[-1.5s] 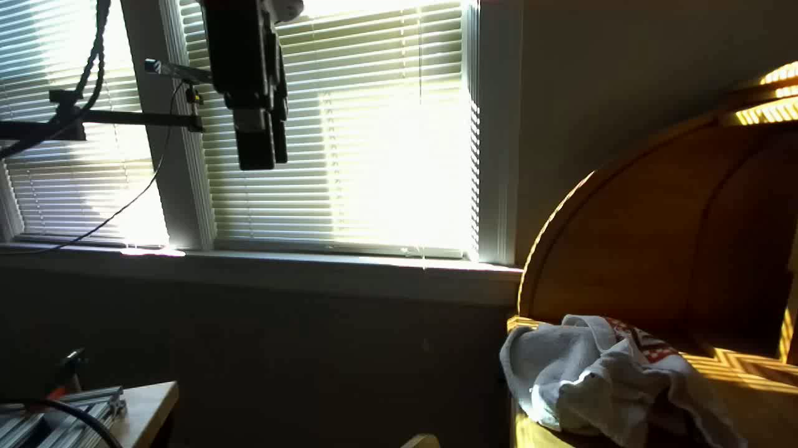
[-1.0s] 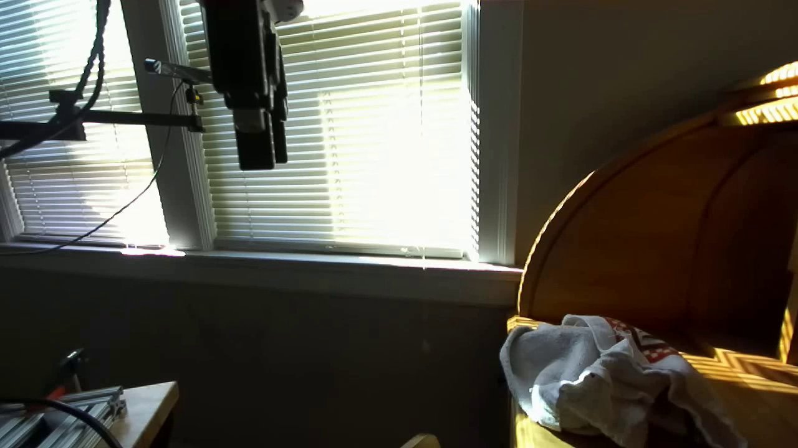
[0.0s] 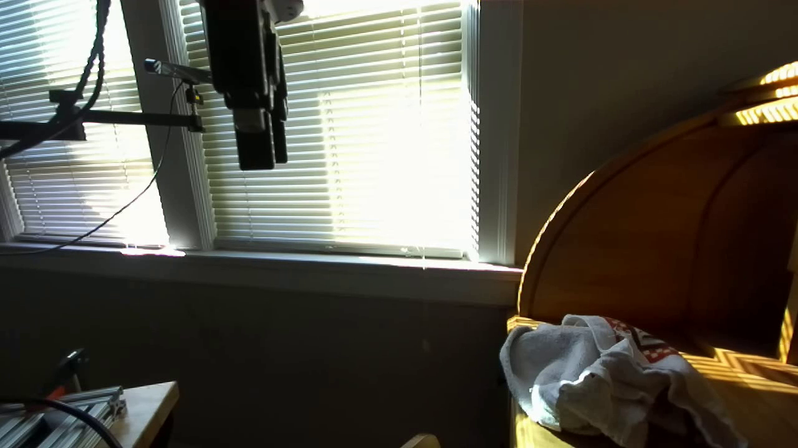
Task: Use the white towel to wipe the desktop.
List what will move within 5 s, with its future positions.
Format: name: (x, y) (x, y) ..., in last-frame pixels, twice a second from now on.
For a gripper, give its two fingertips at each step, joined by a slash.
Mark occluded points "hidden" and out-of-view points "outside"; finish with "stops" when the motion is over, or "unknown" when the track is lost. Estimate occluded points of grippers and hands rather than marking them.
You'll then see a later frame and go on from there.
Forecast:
white towel with red pattern: (614, 382) (614, 382) (614, 382) (614, 382) (614, 382) (614, 382) (614, 382) (614, 382) (615, 383) (614, 372) (647, 384)
gripper: (259, 168)/(278, 164) (286, 174)/(296, 168) (453, 244)/(404, 221) (534, 284)/(474, 258) (581, 295)/(517, 270) (587, 306)/(524, 279) (592, 316)/(528, 288) (616, 369)/(549, 332) (635, 380)/(580, 351) (620, 365)/(602, 356) (635, 369)/(629, 366)

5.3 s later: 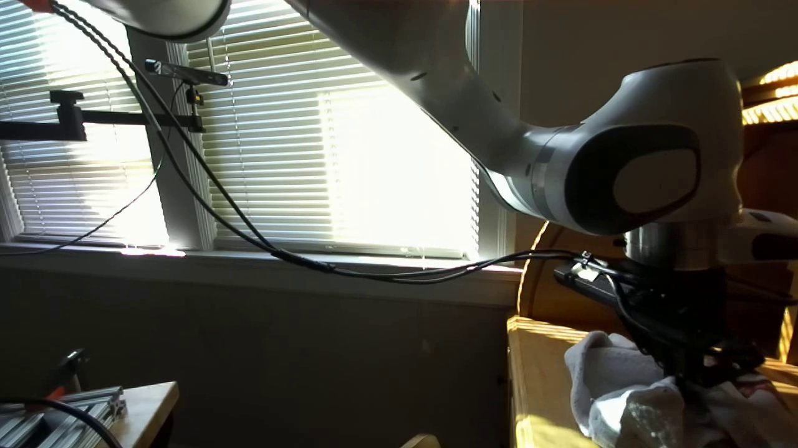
white towel with red pattern: (686, 406) hidden hidden hidden hidden (703, 388) (730, 415) (776, 444) (760, 426) (747, 406) (763, 400)
gripper: (685, 400)/(677, 396) outside outside outside (795, 397)/(785, 390) (673, 348)/(666, 344) (774, 447)/(763, 441) outside outside (757, 376)/(748, 372) outside

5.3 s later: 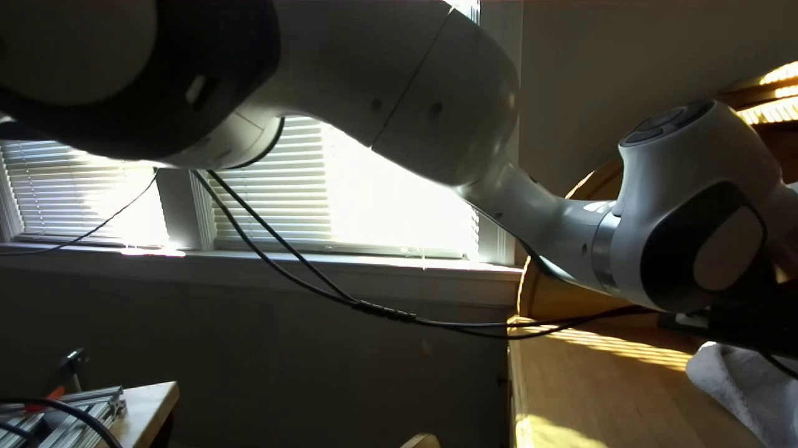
white towel with red pattern: (773, 398) (770, 394) (770, 396) (774, 394) (772, 391) (782, 401) hidden hidden hidden hidden (786, 377)
gripper: outside outside outside outside outside outside outside outside outside outside outside/(790, 322)

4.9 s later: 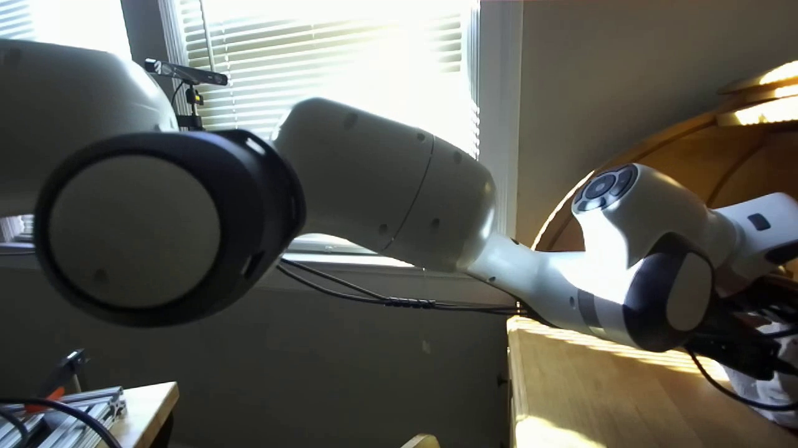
white towel with red pattern: (788, 377) (777, 378) (797, 411) hidden hidden (797, 426) (789, 414) (779, 399) (770, 385) (764, 382) (751, 375)
gripper: outside outside/(794, 327) outside outside outside outside outside/(792, 363) (790, 351)/(781, 348) (761, 363)/(722, 348) (750, 349)/(672, 323) (711, 337)/(637, 314)

